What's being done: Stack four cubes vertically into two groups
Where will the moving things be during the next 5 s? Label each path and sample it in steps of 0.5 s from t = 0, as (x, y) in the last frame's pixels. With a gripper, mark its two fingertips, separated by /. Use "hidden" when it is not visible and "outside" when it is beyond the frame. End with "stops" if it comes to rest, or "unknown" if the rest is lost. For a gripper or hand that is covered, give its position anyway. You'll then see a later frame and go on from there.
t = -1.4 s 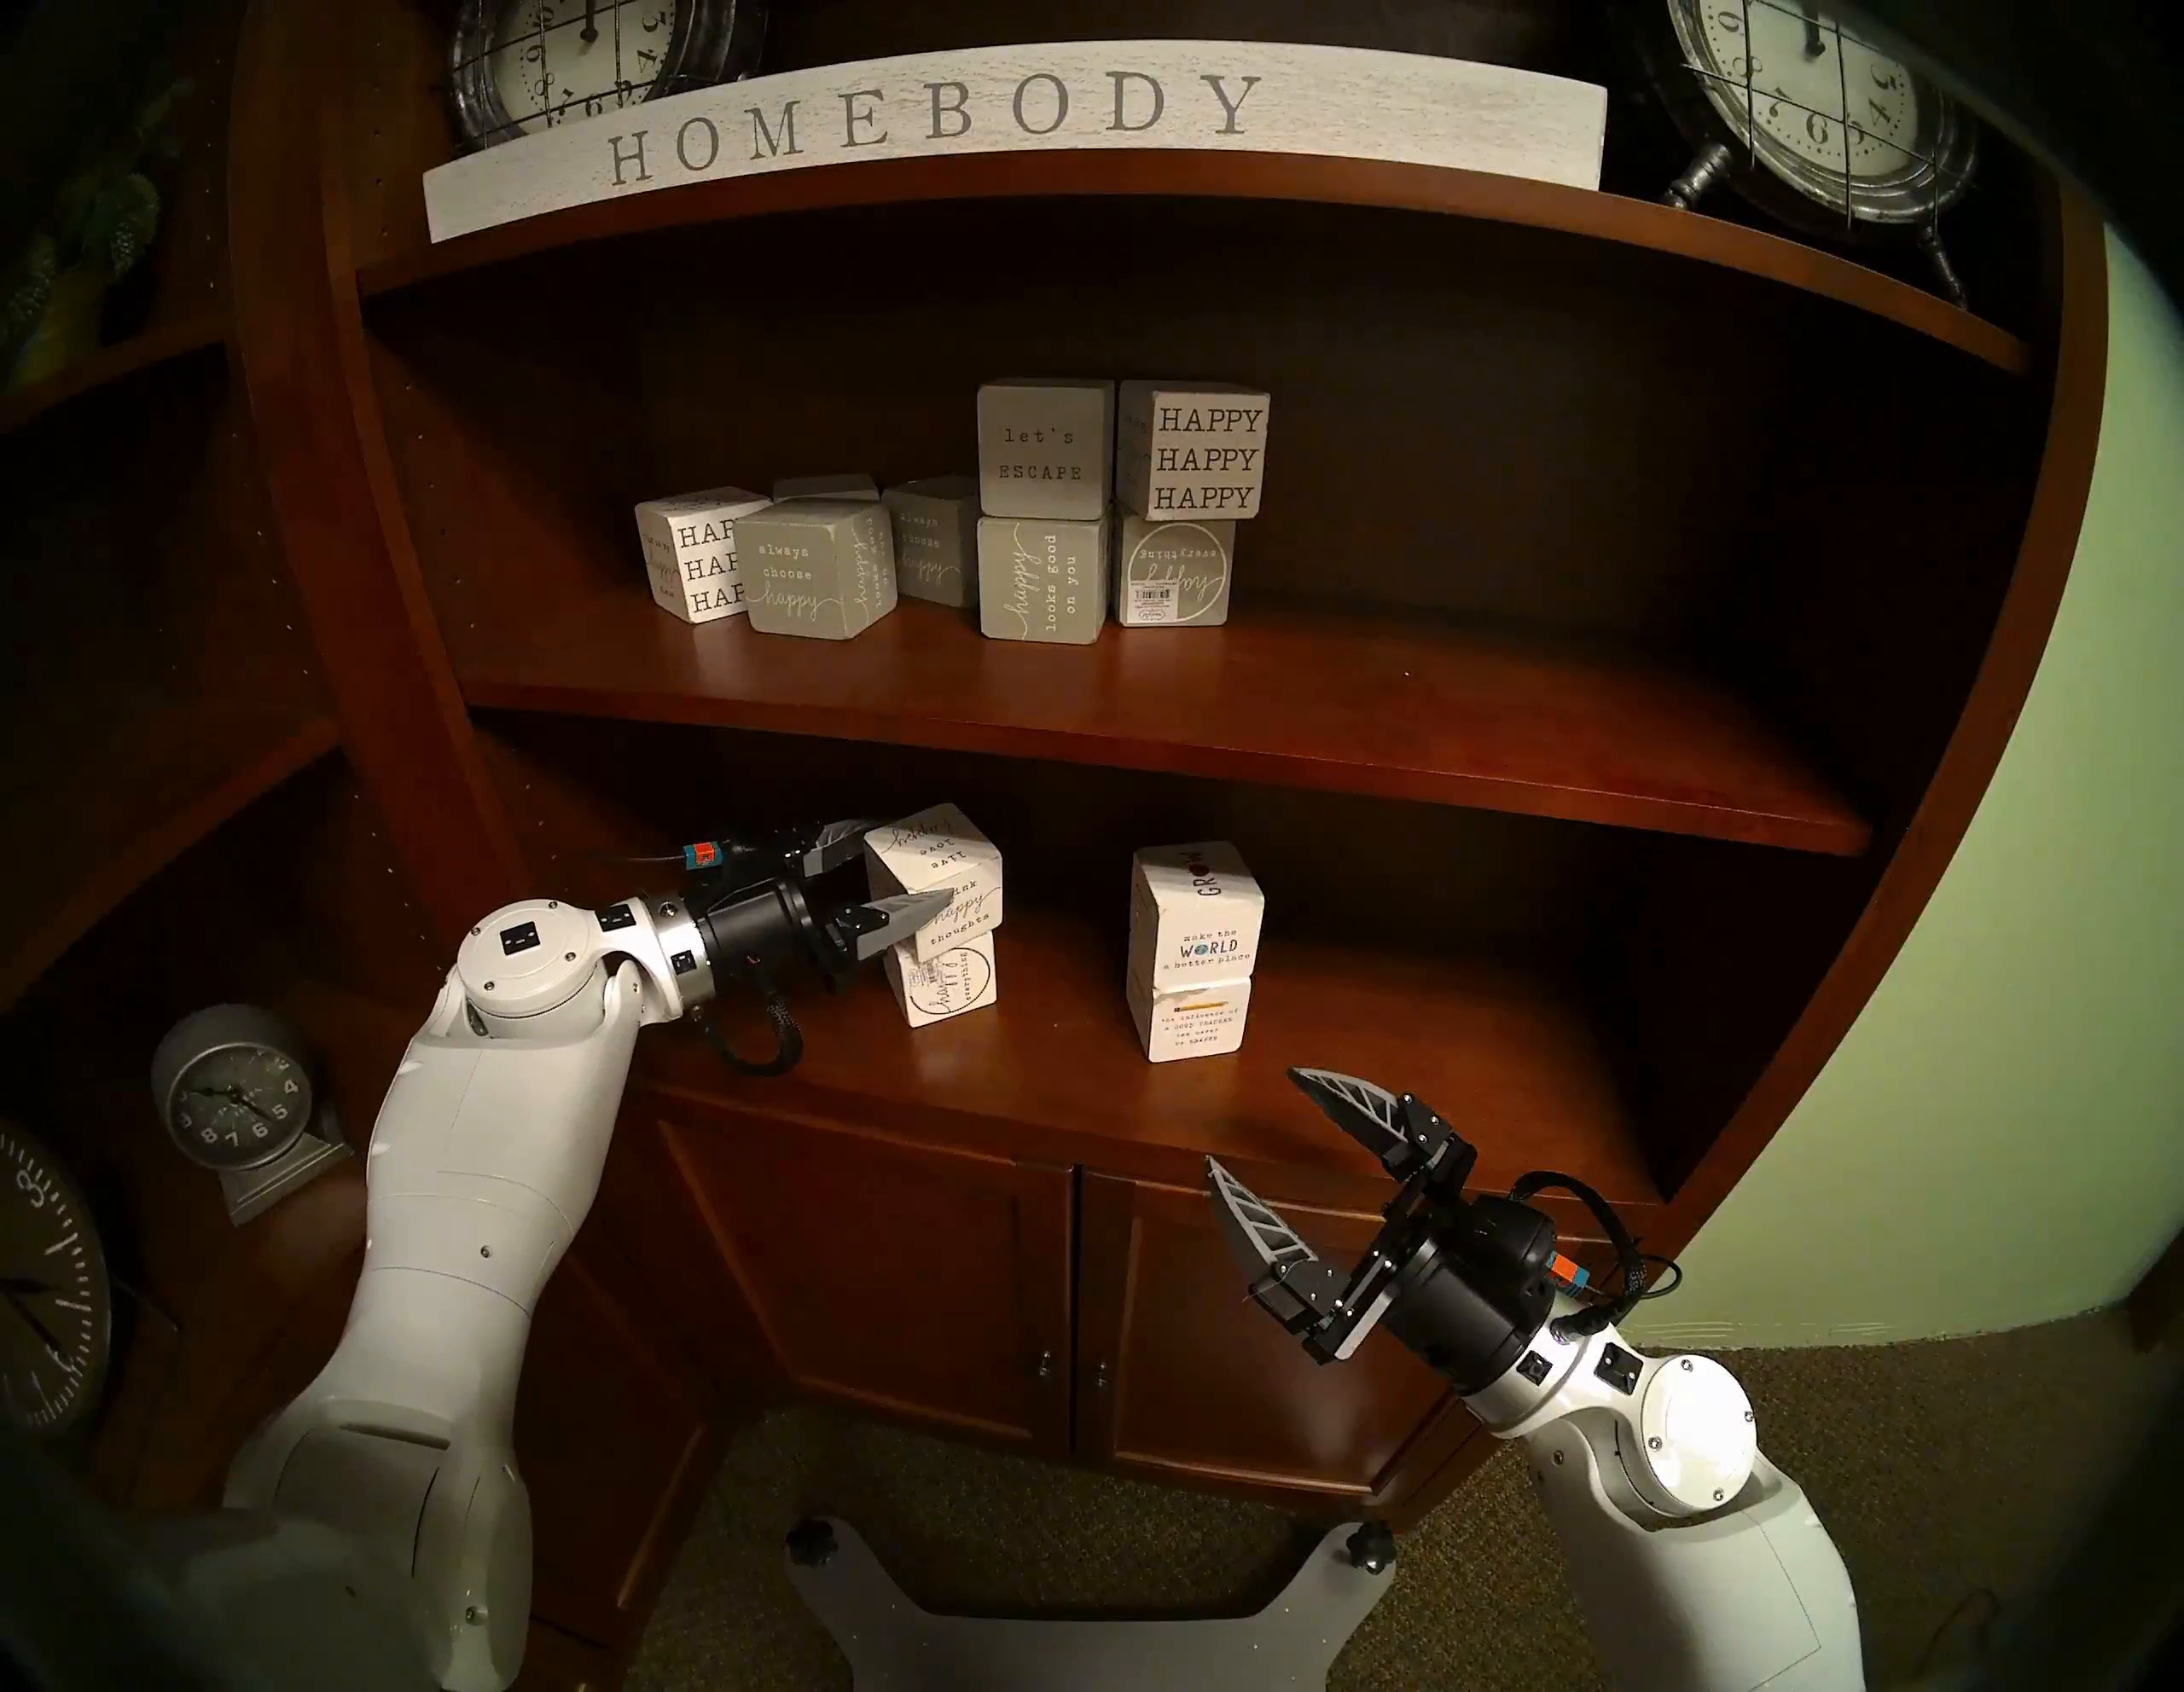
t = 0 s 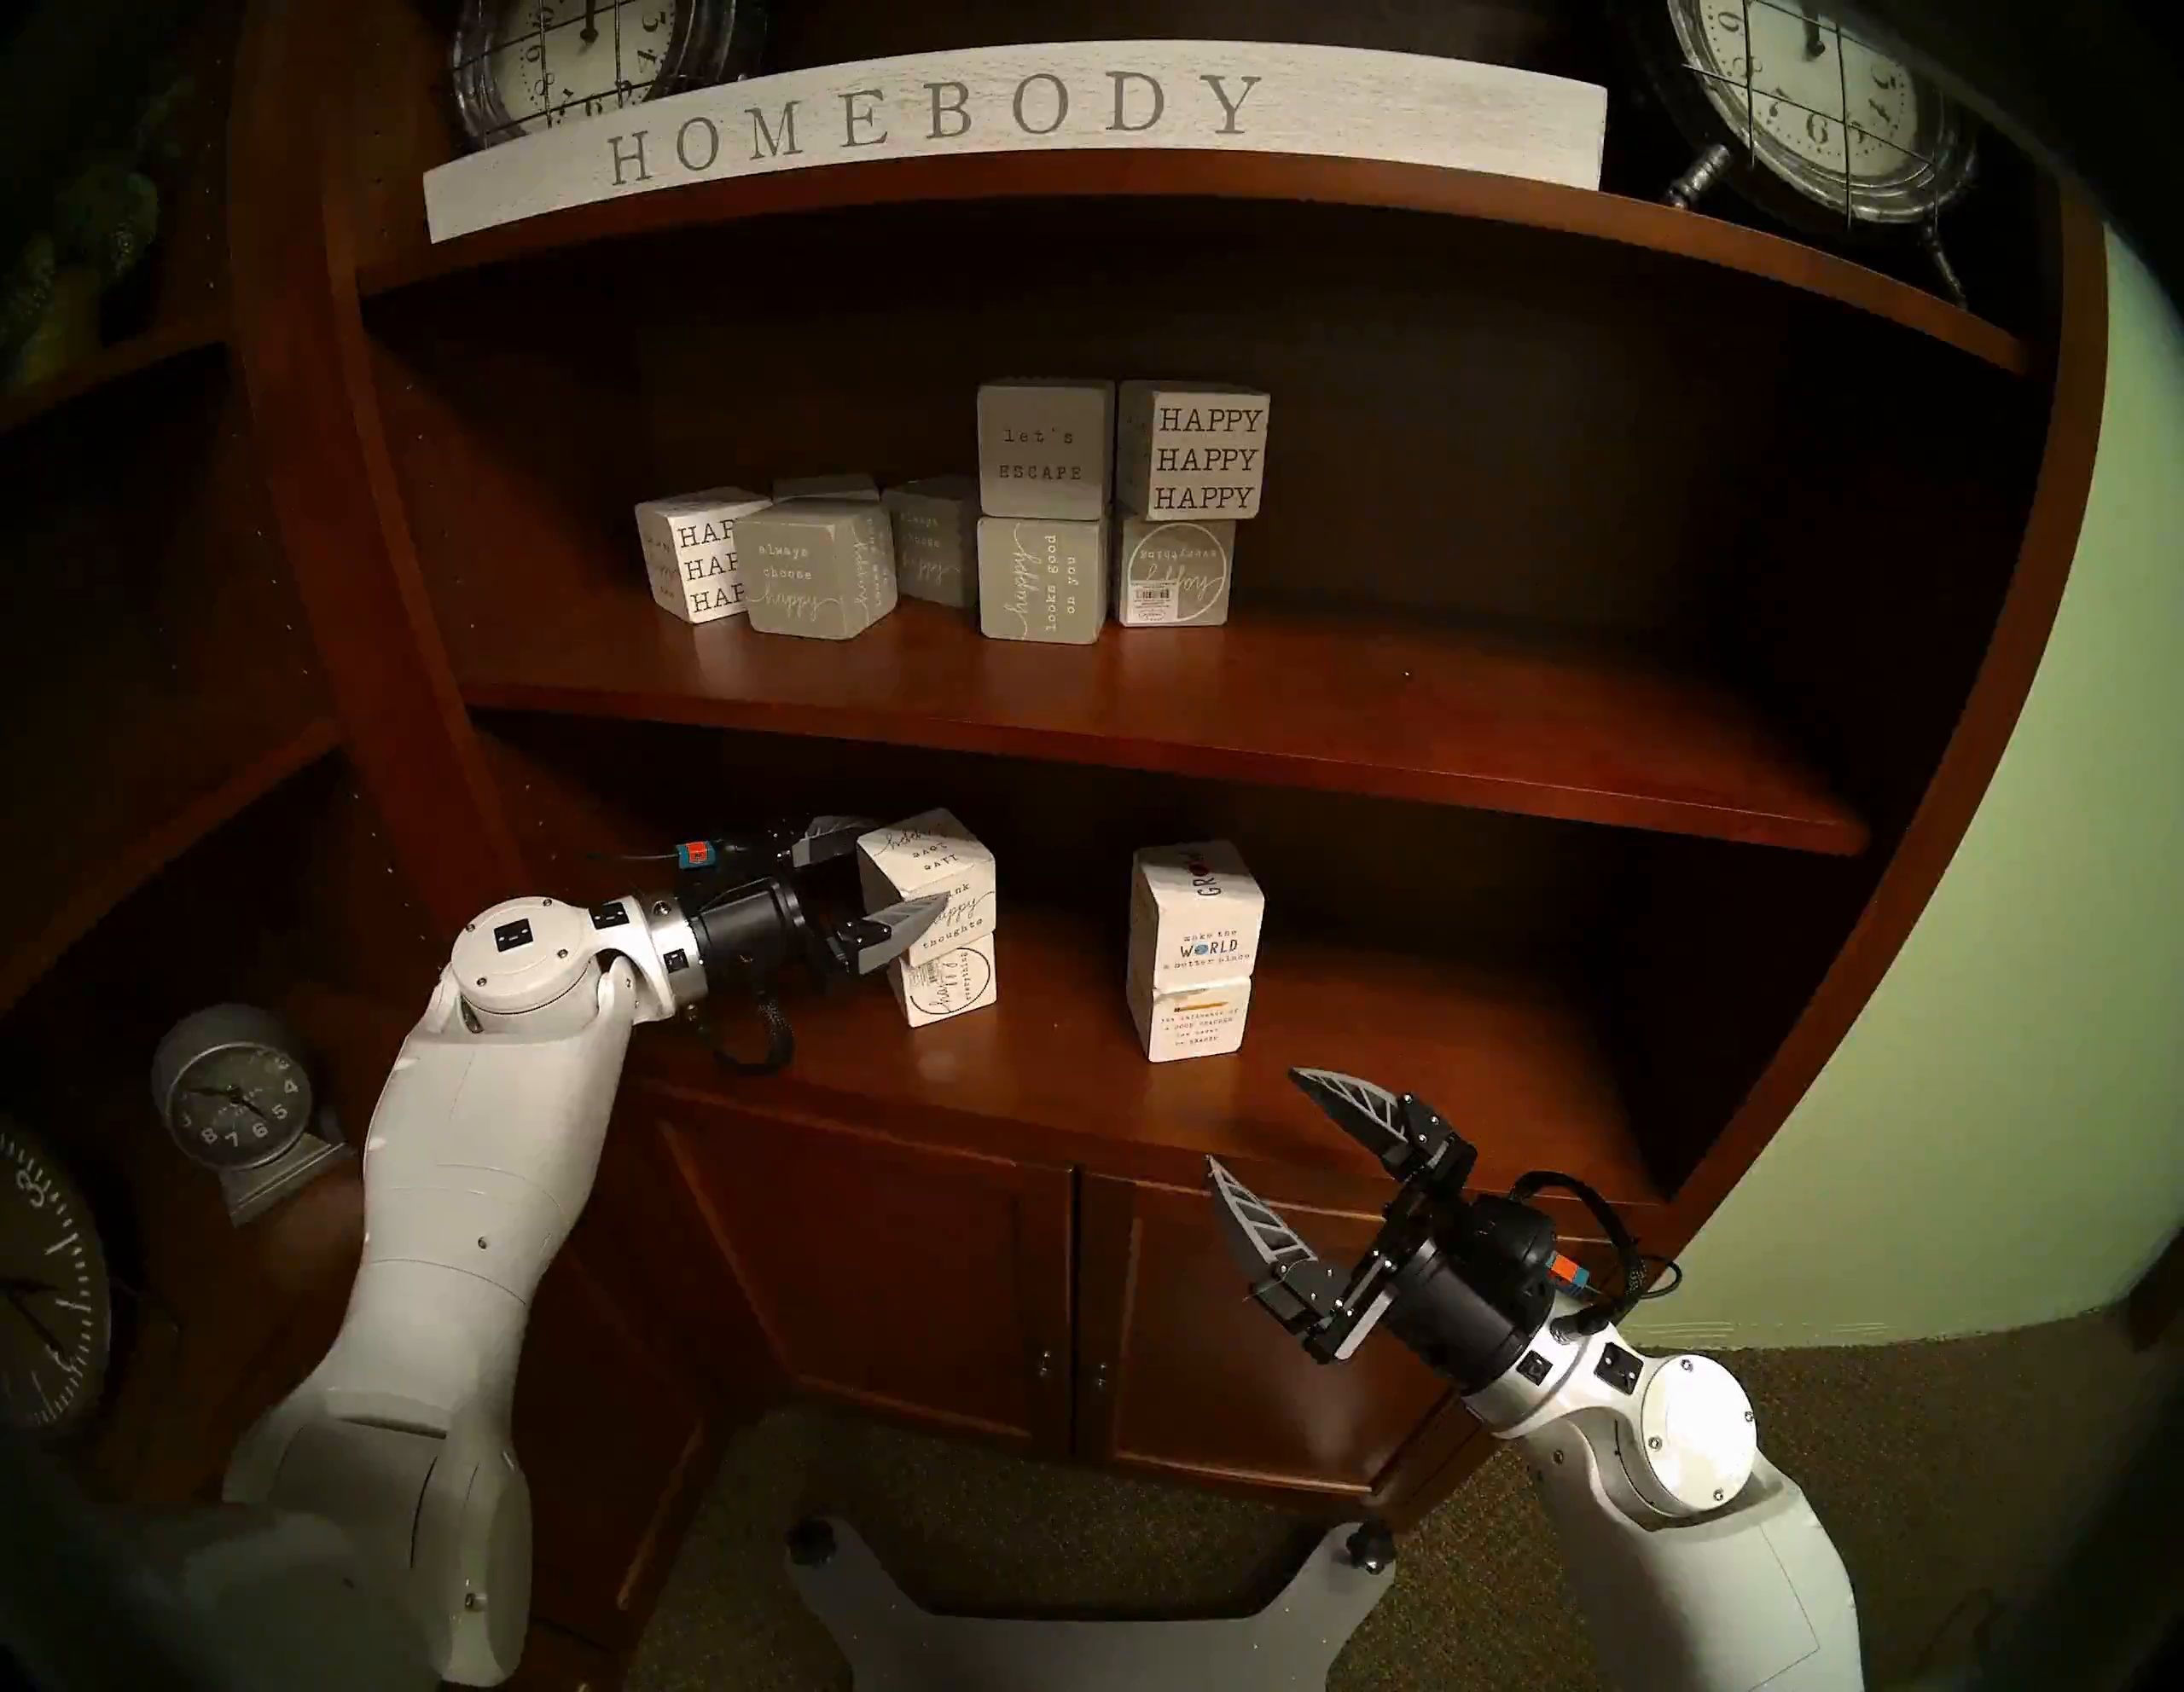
robot's left gripper: (899, 828)/(942, 883) (898, 819)/(947, 882) (898, 823)/(946, 885) (898, 819)/(944, 883) (890, 814)/(937, 878) (886, 810)/(933, 874) (881, 795)/(928, 861) (873, 775)/(922, 843) (847, 782)/(900, 848) (812, 795)/(869, 862) (772, 827)/(839, 893)

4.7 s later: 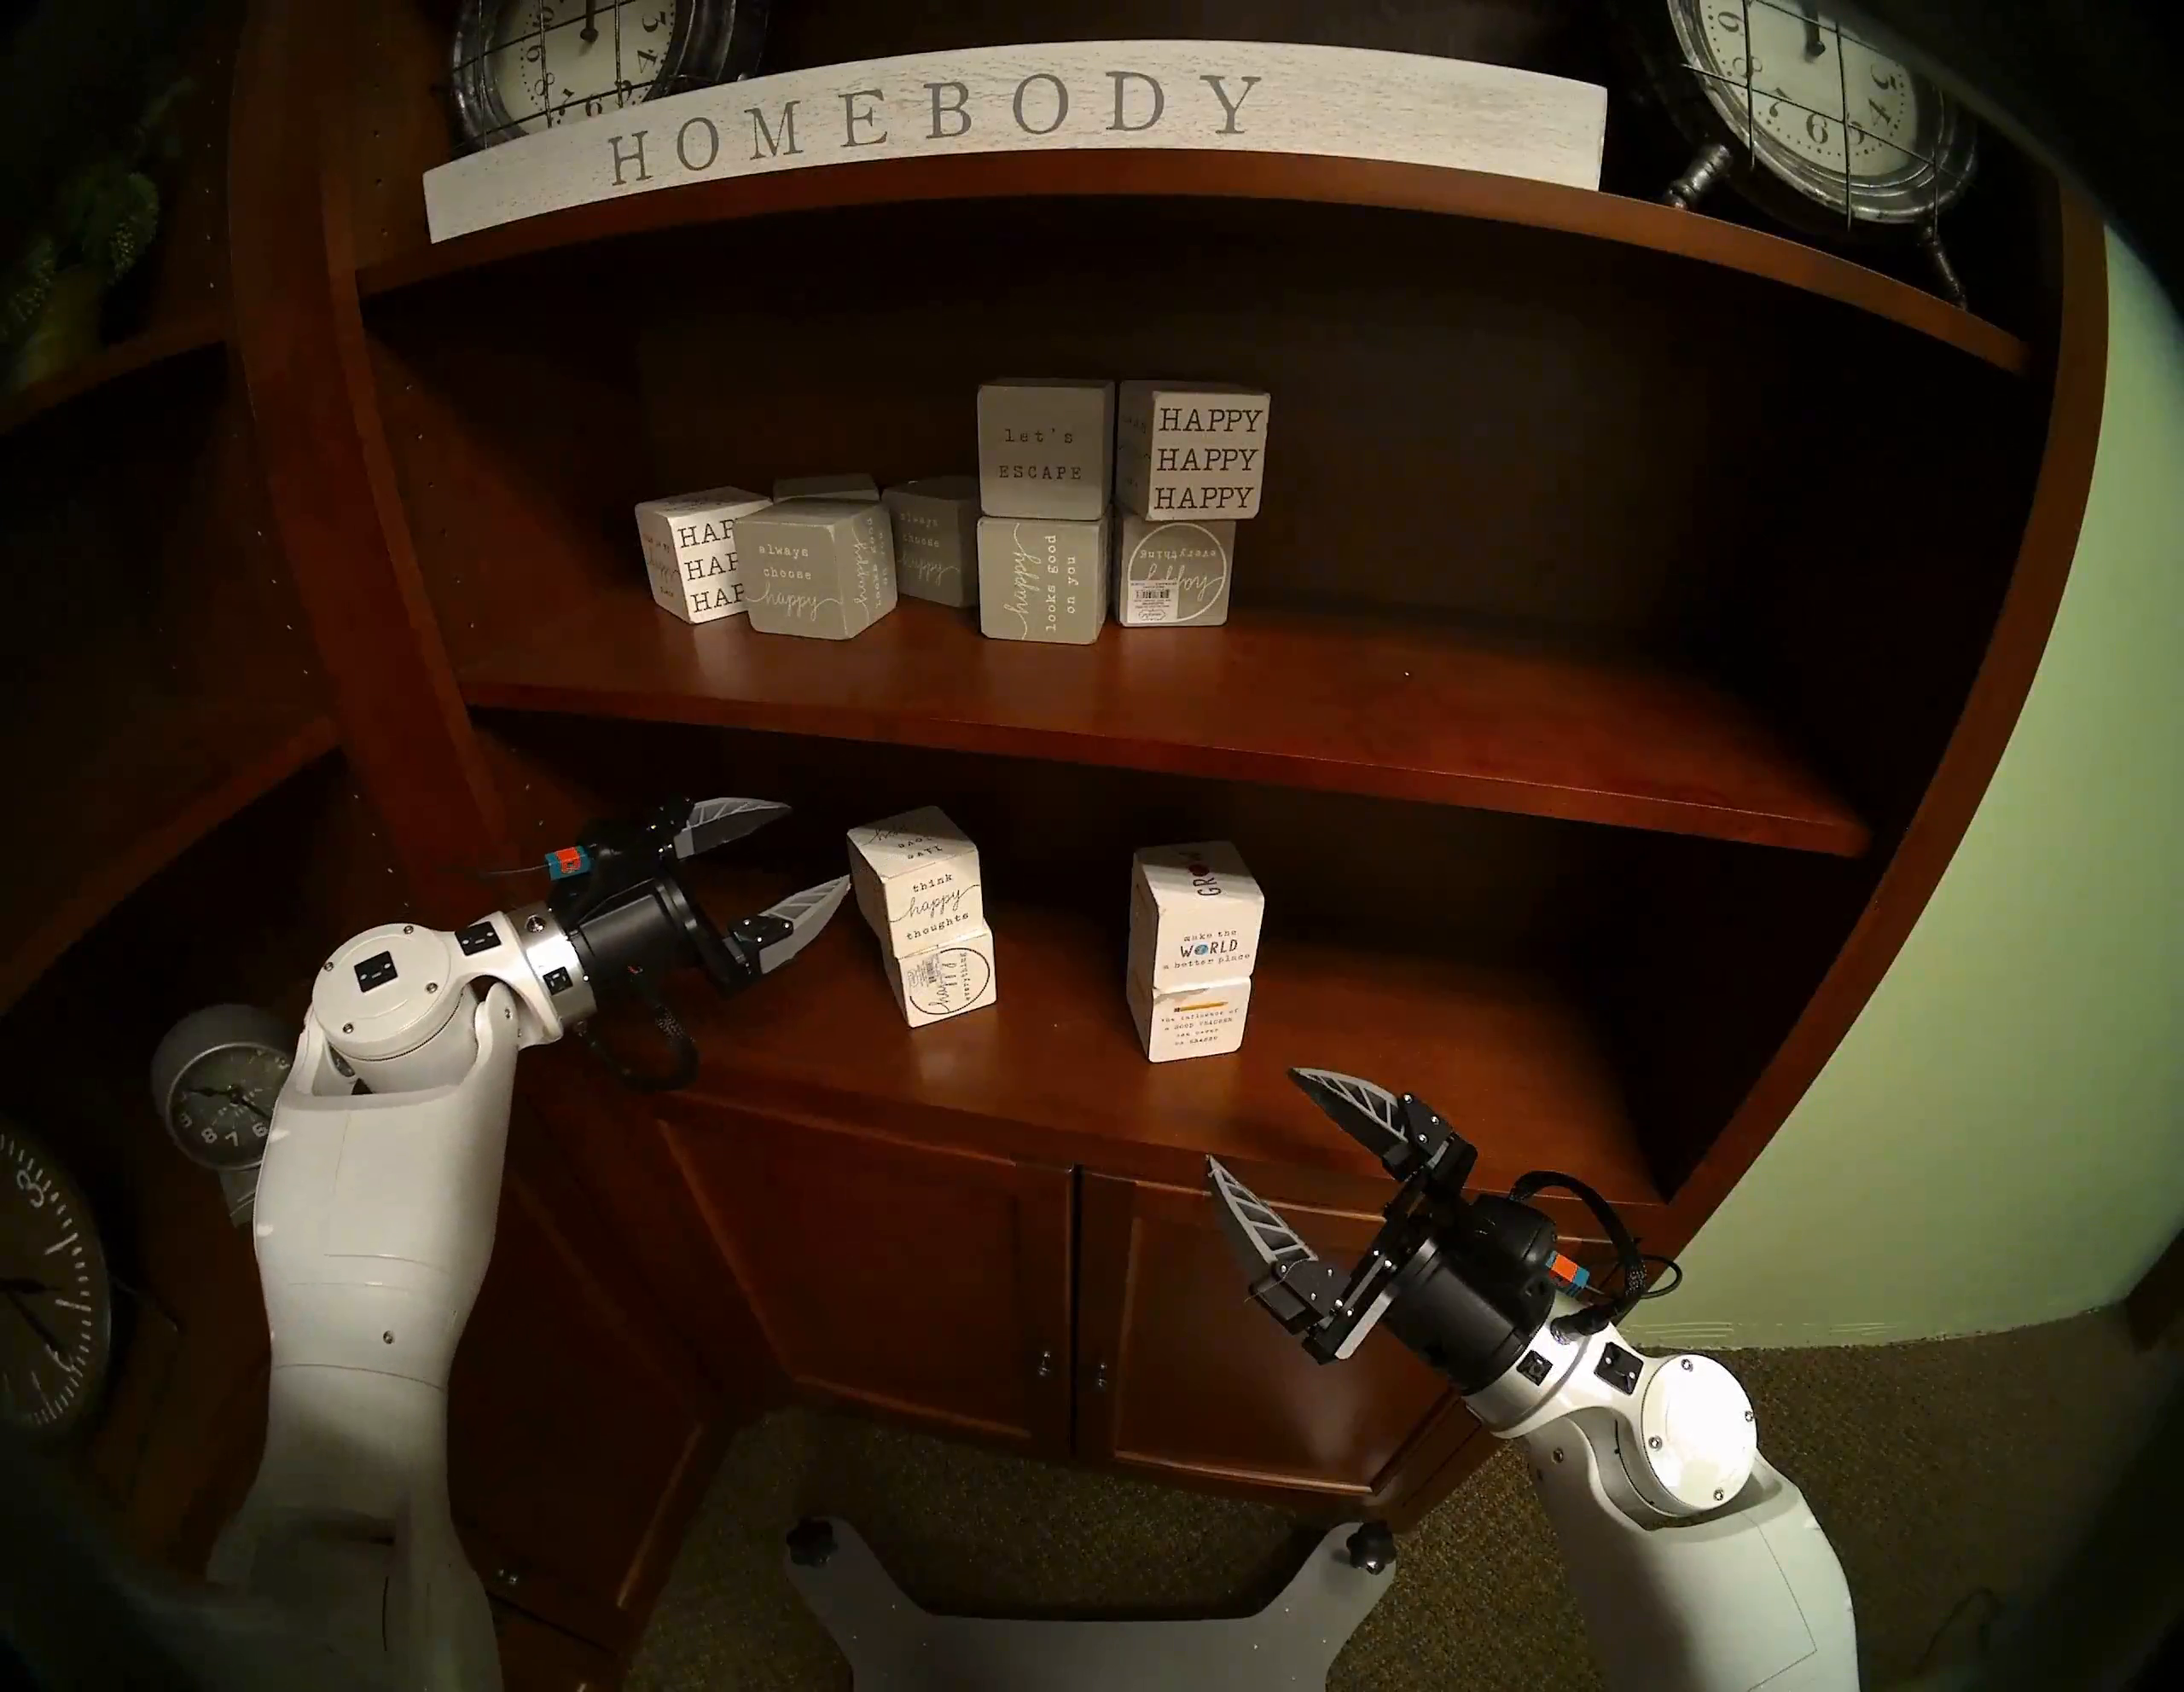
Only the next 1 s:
robot's left gripper: (788, 803)/(848, 871) (767, 853)/(838, 919) (723, 928)/(802, 993)

